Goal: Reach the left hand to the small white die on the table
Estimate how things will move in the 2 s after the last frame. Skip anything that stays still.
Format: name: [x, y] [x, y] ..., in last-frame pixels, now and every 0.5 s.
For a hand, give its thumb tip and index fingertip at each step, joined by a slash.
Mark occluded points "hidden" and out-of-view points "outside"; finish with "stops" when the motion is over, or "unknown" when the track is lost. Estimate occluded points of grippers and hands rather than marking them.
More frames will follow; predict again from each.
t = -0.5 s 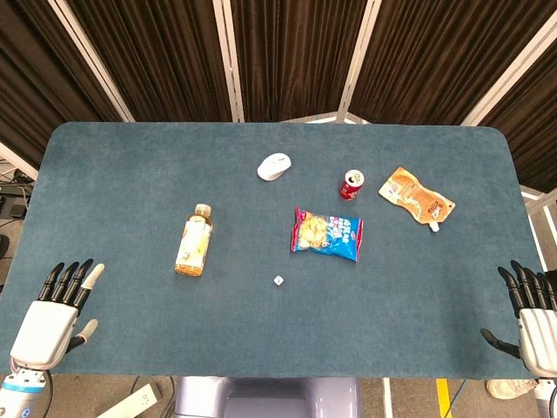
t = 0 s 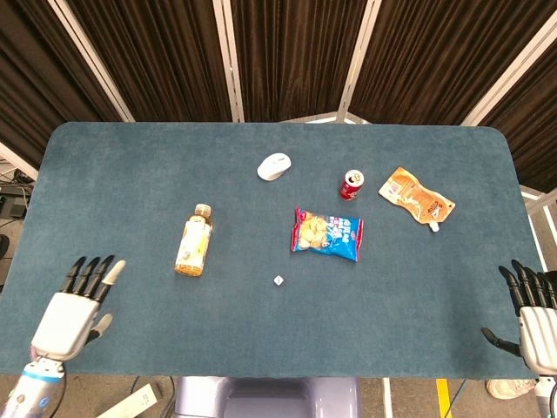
left robot hand: [110, 316]/[123, 262] [182, 302]/[205, 261] [243, 309]/[274, 276] [251, 311]/[281, 278] [246, 317]/[278, 282]
right robot hand: [483, 330]/[500, 267] [491, 325]/[513, 263] [501, 322]/[526, 261] stops

